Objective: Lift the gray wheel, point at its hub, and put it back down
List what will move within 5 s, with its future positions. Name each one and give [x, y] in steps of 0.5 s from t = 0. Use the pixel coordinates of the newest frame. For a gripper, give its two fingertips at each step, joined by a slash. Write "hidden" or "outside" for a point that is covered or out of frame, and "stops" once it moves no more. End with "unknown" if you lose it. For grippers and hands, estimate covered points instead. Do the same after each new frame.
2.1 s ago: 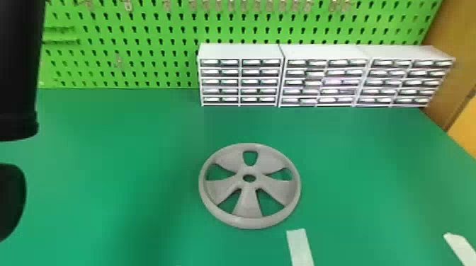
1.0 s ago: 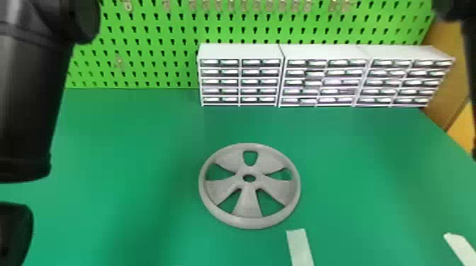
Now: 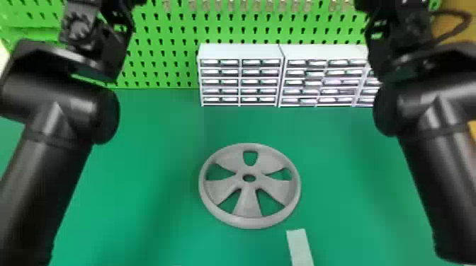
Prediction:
robot's left gripper: outside outside [135, 26]/[186, 38] [143, 63]/[188, 70] [143, 83]/[186, 90] [139, 78]/[184, 85] [140, 76]/[184, 83] [138, 77]/[183, 84] [142, 73]/[186, 81] stops
robot's right gripper: outside [329, 14]/[384, 12] [311, 67]/[359, 67] [305, 97]/[350, 95] [304, 106]/[347, 104] [304, 103]/[347, 100] stops

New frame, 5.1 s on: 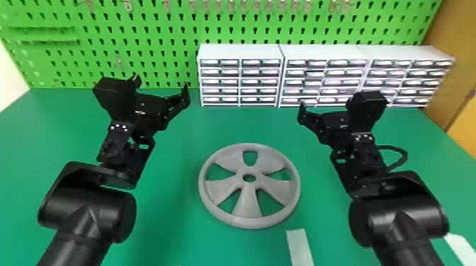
robot's left gripper: [144, 76]/[187, 83] [143, 79]/[186, 86] [142, 80]/[185, 86] [145, 80]/[188, 87] [144, 80]/[187, 85] [144, 76]/[186, 80] [148, 78]/[191, 81] [155, 82]/[197, 85] stops

